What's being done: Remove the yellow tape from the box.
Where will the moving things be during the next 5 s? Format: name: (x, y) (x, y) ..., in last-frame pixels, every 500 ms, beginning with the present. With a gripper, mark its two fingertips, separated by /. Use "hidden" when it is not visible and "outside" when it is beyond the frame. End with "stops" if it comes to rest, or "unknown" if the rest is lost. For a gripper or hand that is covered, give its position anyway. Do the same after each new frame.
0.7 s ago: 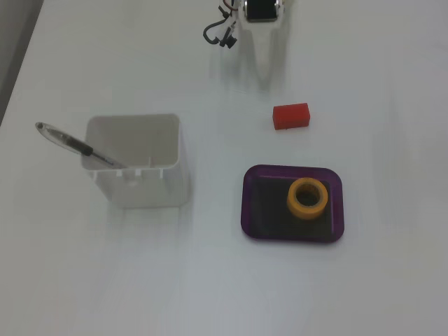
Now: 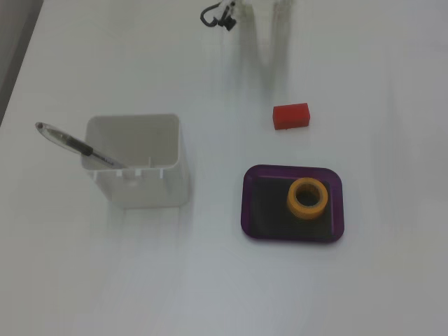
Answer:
yellow tape roll: (307, 198) (307, 198) (307, 198) (307, 198) (307, 198) (307, 196) (303, 189) (316, 133) (294, 111) (250, 112) (230, 109)
gripper: (266, 51)/(266, 51) (268, 55)/(271, 58) (330, 125)/(340, 136) (305, 173)/(312, 187) (301, 176)/(307, 190) (296, 178)/(302, 193) (300, 179)/(301, 179) (318, 134)/(318, 134) (267, 101)/(267, 101) (242, 104)/(242, 105) (229, 101)/(229, 101)

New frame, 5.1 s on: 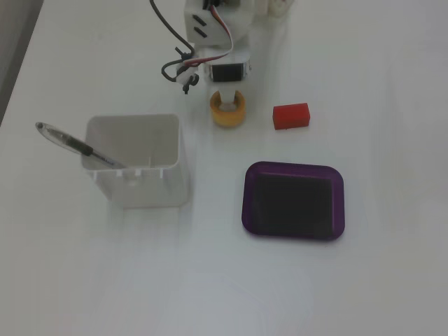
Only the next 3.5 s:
gripper: (227, 101)/(227, 101) (229, 95)/(229, 96) (228, 94)/(229, 102) (225, 48)/(223, 52) (235, 50)/(232, 51) (239, 67)/(235, 70) (254, 70)/(254, 70) (257, 69)/(257, 70)

